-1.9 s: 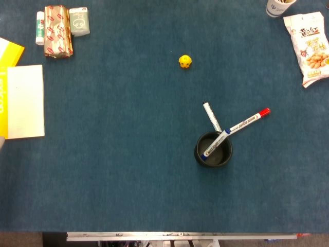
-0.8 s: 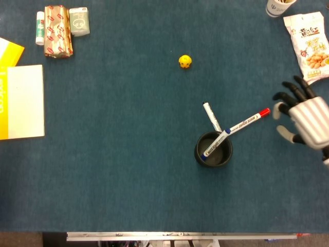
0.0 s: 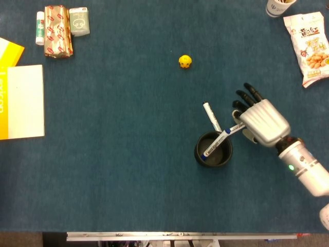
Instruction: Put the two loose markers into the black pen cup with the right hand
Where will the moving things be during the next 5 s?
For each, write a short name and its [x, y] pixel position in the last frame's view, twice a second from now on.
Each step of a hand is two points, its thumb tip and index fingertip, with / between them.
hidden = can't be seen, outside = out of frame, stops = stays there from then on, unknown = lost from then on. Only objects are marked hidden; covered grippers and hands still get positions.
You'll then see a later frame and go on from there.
red-capped whiteboard marker: [248, 121] [248, 121] [248, 123] [246, 118] [230, 122] [214, 143] [209, 154] stops
right robot hand: [244, 131]/[237, 121] [237, 131]/[231, 124] [235, 132]/[231, 126] [235, 127]/[233, 120] [222, 132]/[222, 123] [209, 152]/[208, 143] [206, 160]/[191, 125] [234, 129]/[219, 94] [255, 112]/[241, 85] [247, 120]/[229, 100] [229, 130]/[209, 116]

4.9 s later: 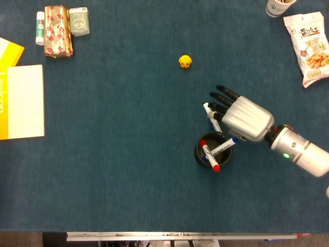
black-capped whiteboard marker: [215, 123] [218, 123] [230, 119] [236, 118] [236, 119] [233, 117] [238, 116] [242, 111] [232, 125] [219, 147] [210, 155]
right robot hand: [229, 131]/[209, 116] [228, 128]/[210, 114] [235, 126]/[221, 111] [257, 127]/[238, 110] [251, 130]/[232, 115] [242, 127]/[226, 116] [238, 125]/[226, 117] [239, 120]/[231, 113] [232, 134]/[226, 125] [222, 156]/[217, 147] [217, 164]/[206, 132]

